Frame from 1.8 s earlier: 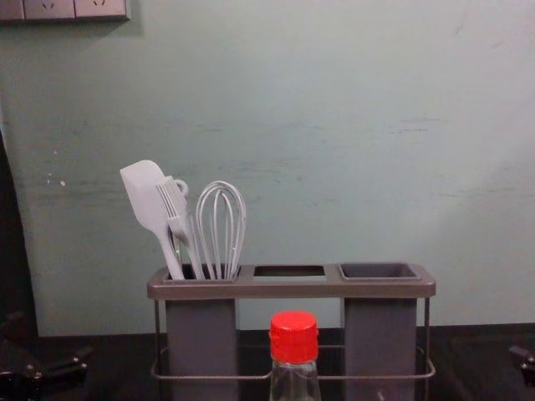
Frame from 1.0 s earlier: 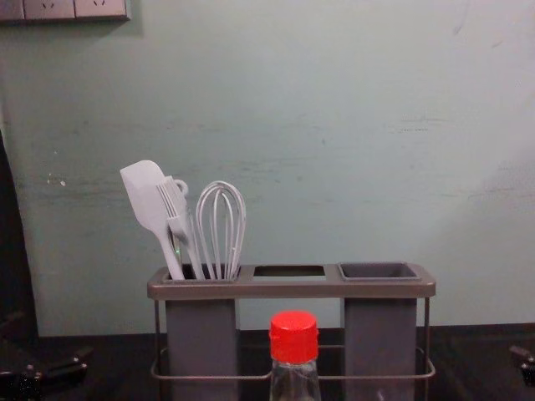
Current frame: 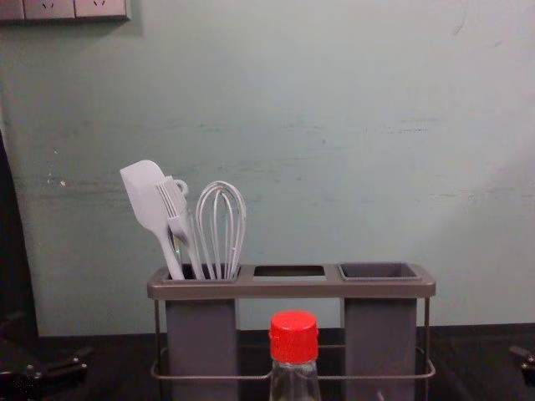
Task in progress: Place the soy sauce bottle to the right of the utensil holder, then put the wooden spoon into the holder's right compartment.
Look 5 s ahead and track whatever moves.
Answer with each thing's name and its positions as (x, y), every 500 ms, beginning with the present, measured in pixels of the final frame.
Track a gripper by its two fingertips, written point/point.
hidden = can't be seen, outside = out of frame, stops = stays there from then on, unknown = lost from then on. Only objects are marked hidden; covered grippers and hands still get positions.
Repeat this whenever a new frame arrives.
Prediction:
red-capped soy sauce bottle: (294, 359) (294, 359) (294, 359) (294, 359) (294, 359) (294, 359) (294, 359) (294, 359) (295, 359) (299, 357) (311, 351)
robot's right gripper: (517, 356)/outside (528, 327)/outside outside (438, 396)/(454, 328) (340, 399)/(361, 335) (282, 384)/(311, 329) (255, 377)/(288, 323) (248, 361)/(286, 311) (246, 358)/(284, 309) (251, 348)/(276, 316) (258, 341)/(273, 322)

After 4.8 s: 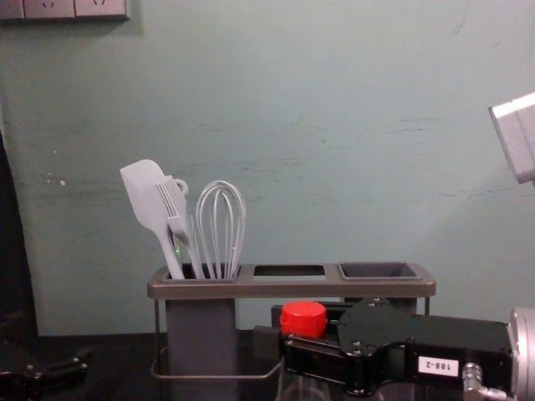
red-capped soy sauce bottle: (303, 355) (321, 346) (386, 339) (520, 336) (509, 333) (498, 330) (488, 329) (483, 330) (480, 331) stops
robot's right gripper: (258, 341)/(273, 322) (254, 326)/(269, 306) (333, 315)/(347, 291) (487, 291)/(500, 271) (509, 271)/(524, 257) (475, 266)/(491, 254) (453, 268)/(468, 257) (448, 269)/(464, 259) (445, 271)/(461, 261) (446, 275)/(461, 266) (446, 278)/(462, 268)

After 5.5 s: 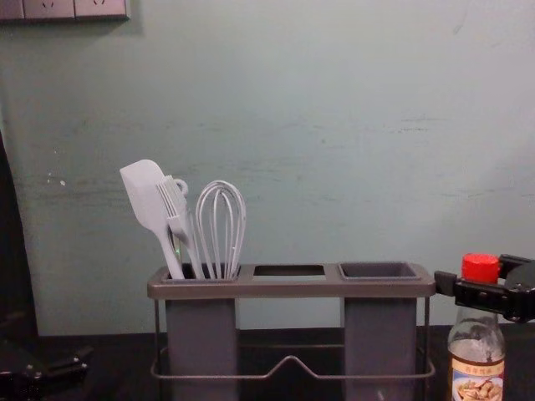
robot's right gripper: (439, 281)/(467, 264) (435, 286)/(474, 261) (438, 275)/(477, 249) (452, 241)/(493, 214) (470, 205)/(511, 178) (487, 212)/(523, 178) (454, 350)/(488, 296) outside/(433, 376) outside outside outside

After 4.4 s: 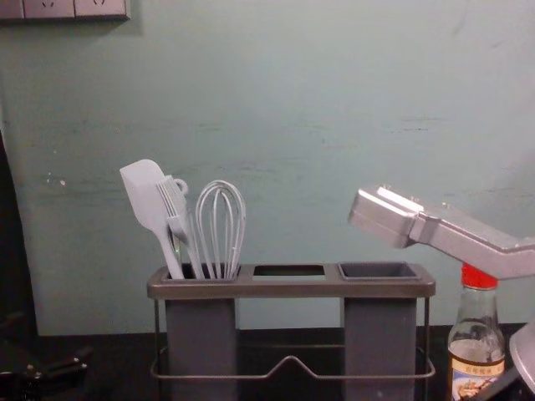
wooden spoon: hidden hidden hidden hidden hidden hidden hidden hidden (383, 391) (412, 336) (442, 251)
robot's right gripper: outside outside outside outside outside outside outside outside outside (355, 342)/(398, 302) (367, 191)/(411, 160)

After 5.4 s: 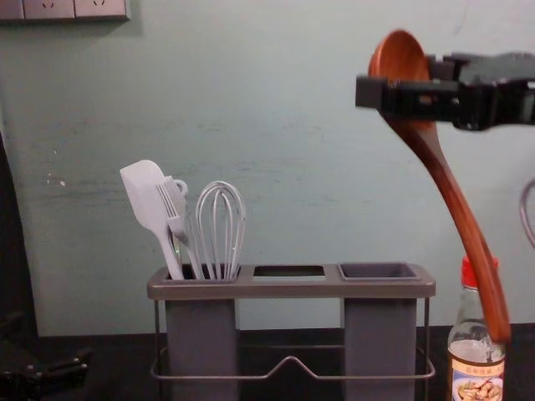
wooden spoon: (438, 171) (380, 127) (356, 136) (348, 162) (344, 178) (355, 197) (377, 197) (391, 202) (391, 218) (381, 245) (368, 265)
robot's right gripper: (361, 91)/(406, 67) (313, 64)/(356, 42) (296, 81)/(337, 61) (291, 105)/(331, 86) (288, 122)/(327, 102) (306, 143)/(344, 122) (335, 143)/(372, 119) (358, 145)/(394, 119) (356, 162)/(393, 136) (345, 198)/(382, 172) (340, 212)/(376, 185)

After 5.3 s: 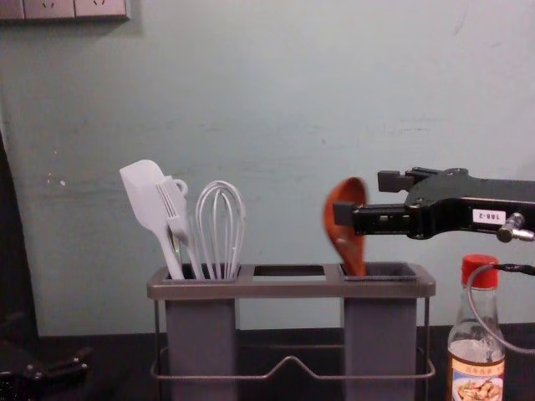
robot's right gripper: (338, 213)/(381, 181) (345, 211)/(391, 179) (405, 192)/(463, 158) (458, 251)/(525, 214) (477, 346)/outside (479, 397)/outside stops

